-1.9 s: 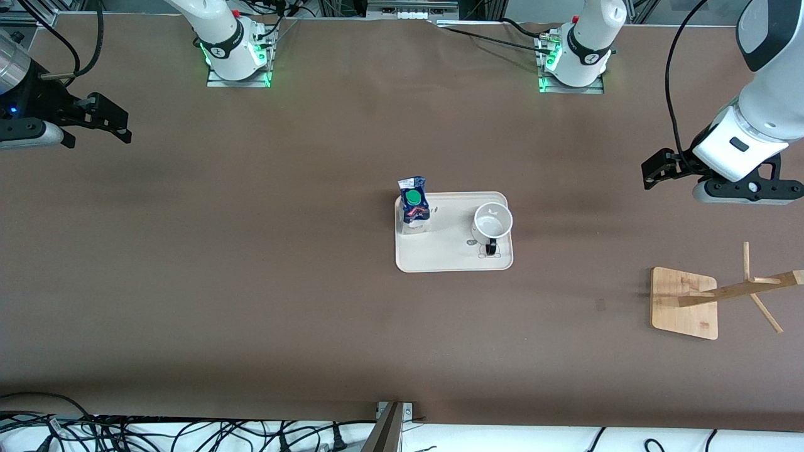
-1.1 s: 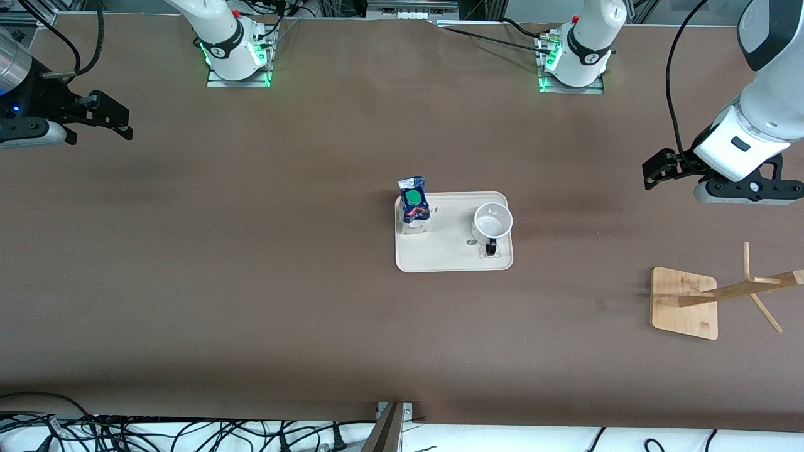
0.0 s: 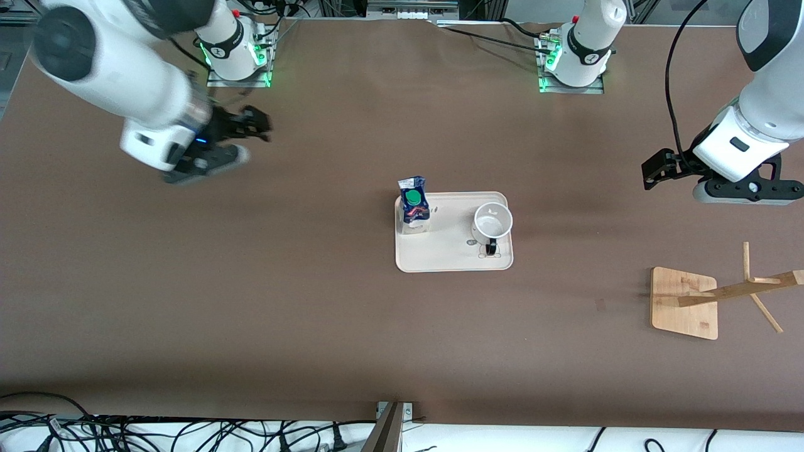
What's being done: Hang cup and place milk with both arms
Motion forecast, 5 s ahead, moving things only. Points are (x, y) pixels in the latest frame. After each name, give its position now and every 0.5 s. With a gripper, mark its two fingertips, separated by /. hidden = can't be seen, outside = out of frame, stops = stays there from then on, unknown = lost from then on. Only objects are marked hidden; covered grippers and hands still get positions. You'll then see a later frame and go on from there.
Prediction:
blue and white milk carton: (415, 205) (415, 205) (415, 205) (415, 205) (414, 206) (406, 210) (369, 222) (294, 241) (224, 244) (209, 236) (207, 232)
robot's left gripper: (647, 185)/(697, 187) (647, 185)/(697, 187) (647, 185)/(697, 187) (647, 185)/(697, 187) (647, 185)/(697, 187) (647, 185)/(697, 186) (649, 191)/(700, 193) (604, 207)/(652, 212) (485, 215)/(525, 220) (459, 225)/(493, 226) (463, 222)/(481, 222)
robot's right gripper: (217, 152)/(260, 138) (350, 184)/(391, 172) (391, 195)/(428, 183) (394, 194)/(430, 183) (396, 198)/(422, 192) (399, 199)/(414, 196) (359, 206)/(376, 203) (273, 232)/(290, 227) (186, 240)/(203, 237) (179, 231)/(197, 228) (182, 230)/(202, 227)

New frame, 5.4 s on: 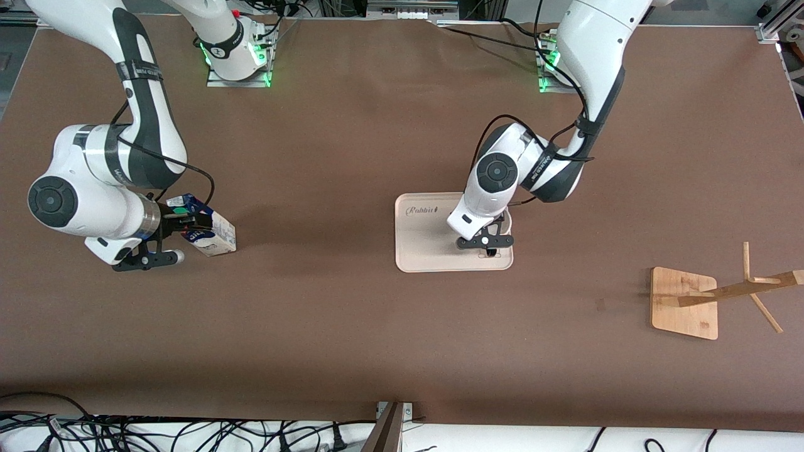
white smiley cup with black handle: (492, 225) (524, 249) (613, 260) (672, 259) (725, 256) (734, 255) (744, 281) (740, 287) stops
robot's left gripper: (471, 226)/(473, 226) (498, 244)/(500, 244) (595, 255)/(597, 254) (661, 257)/(664, 256) (709, 253)/(711, 252) (722, 253)/(724, 252) (721, 255)/(733, 252) (684, 250)/(726, 246) (662, 224)/(714, 225) (672, 221)/(724, 222) (657, 186)/(708, 188)
robot's right gripper: (171, 231)/(206, 226) (149, 242)/(189, 238) (118, 219)/(163, 213) (89, 189)/(138, 182) (89, 189)/(138, 182) (84, 174)/(134, 166) (88, 156)/(136, 148) (90, 156)/(139, 147) (86, 159)/(136, 150) stops

